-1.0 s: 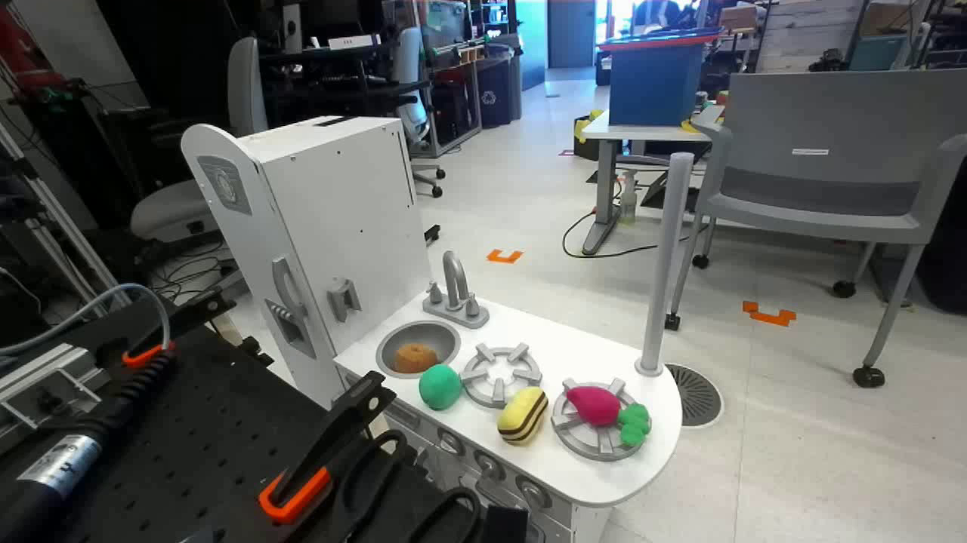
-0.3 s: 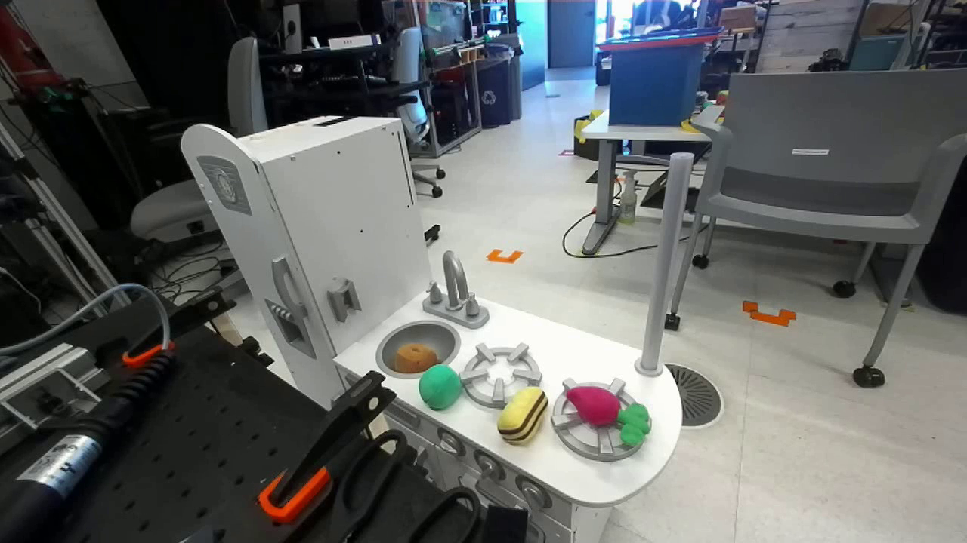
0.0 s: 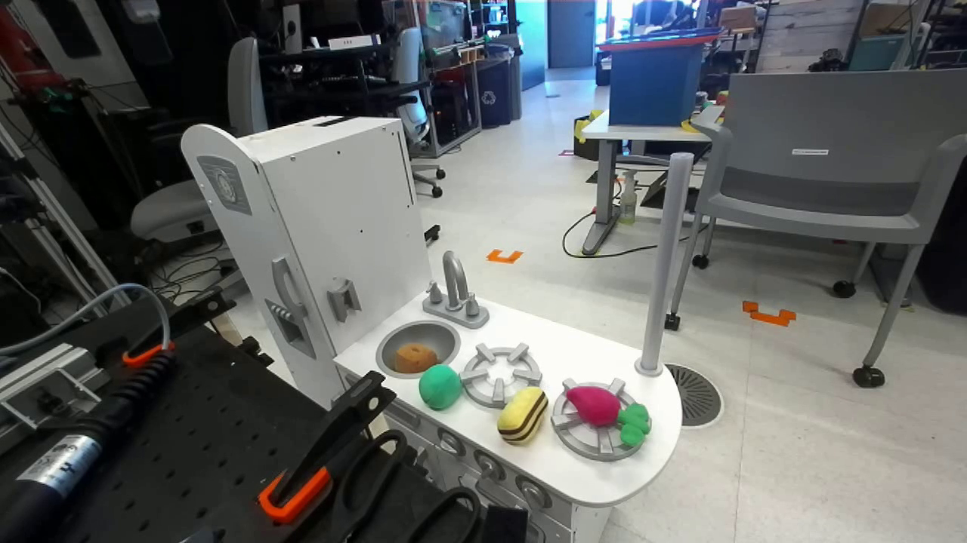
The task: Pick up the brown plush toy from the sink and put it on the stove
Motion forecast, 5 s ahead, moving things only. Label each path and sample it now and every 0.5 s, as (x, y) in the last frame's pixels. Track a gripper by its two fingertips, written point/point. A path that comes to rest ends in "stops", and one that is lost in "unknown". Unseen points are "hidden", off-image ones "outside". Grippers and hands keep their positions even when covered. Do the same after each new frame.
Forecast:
gripper: (149, 59)/(86, 54) (279, 174)/(230, 168) (368, 237)/(331, 231) (393, 316)/(365, 303) (400, 370)/(377, 349) (422, 369)/(403, 346) (415, 364)/(397, 340) (415, 367)/(397, 344) (429, 371)/(413, 355) (428, 364)/(422, 358) (425, 355)/(420, 349)

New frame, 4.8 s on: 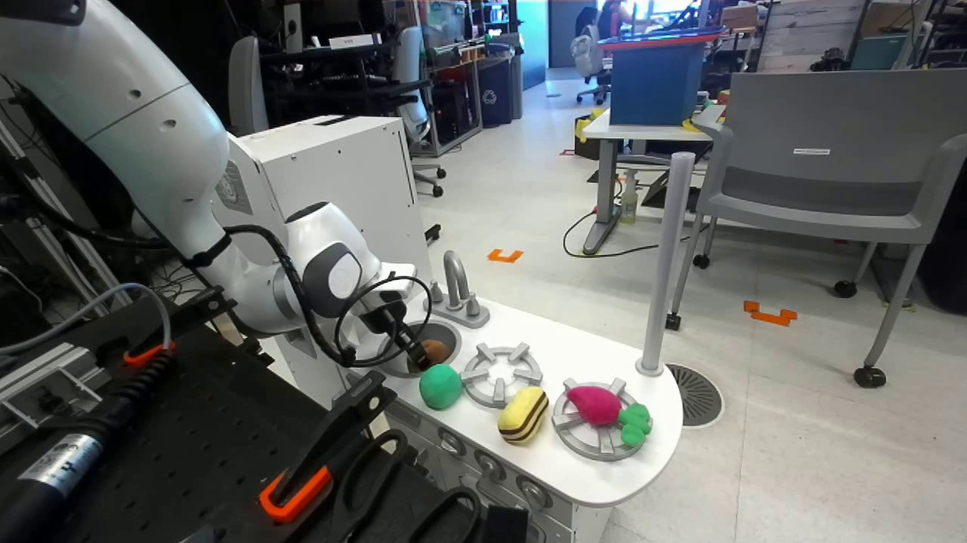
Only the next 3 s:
brown plush toy: (428, 354) (425, 323) (458, 317) (492, 332) (508, 362) stops
gripper: (426, 365)/(421, 359) (422, 330)/(416, 324) (454, 324)/(449, 317) (487, 338)/(482, 331) (503, 369)/(498, 362) (499, 375)/(486, 356) (462, 378)/(450, 353)

